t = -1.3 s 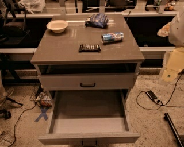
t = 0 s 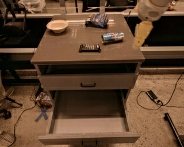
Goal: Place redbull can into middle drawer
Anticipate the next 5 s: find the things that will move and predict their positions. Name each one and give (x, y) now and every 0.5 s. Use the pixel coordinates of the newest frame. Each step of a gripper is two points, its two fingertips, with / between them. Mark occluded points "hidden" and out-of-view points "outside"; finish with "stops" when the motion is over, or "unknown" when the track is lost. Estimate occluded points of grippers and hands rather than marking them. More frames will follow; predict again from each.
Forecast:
blue and silver Red Bull can: (112, 38) (112, 38) (112, 38) (112, 38) (111, 39) (110, 40) (114, 36) (122, 30) (127, 31) (130, 35) (125, 54)
robot gripper with yellow fingers: (135, 48)/(136, 40) (124, 47)/(125, 36) (116, 48)/(118, 36) (113, 49)/(115, 37) (111, 48)/(114, 38) (110, 47)/(112, 39) (114, 43)/(116, 35) (122, 37)/(123, 29) (126, 38)/(127, 30) (129, 43)/(130, 34) (125, 61)/(126, 52)

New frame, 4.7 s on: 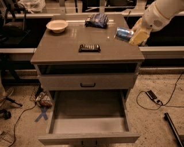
blue and silver Red Bull can: (131, 37) (126, 56) (127, 61) (125, 81) (117, 92) (110, 99) (107, 101) (103, 107) (99, 113) (95, 118) (93, 124)
robot gripper with yellow fingers: (130, 44)/(131, 36) (125, 63)/(126, 54) (126, 69)/(127, 59) (125, 88)/(125, 79) (116, 98)/(117, 90) (108, 104)/(110, 97) (106, 107)/(108, 99) (102, 112)/(104, 105) (98, 118)/(100, 111) (93, 122)/(95, 114) (89, 124)/(92, 114)

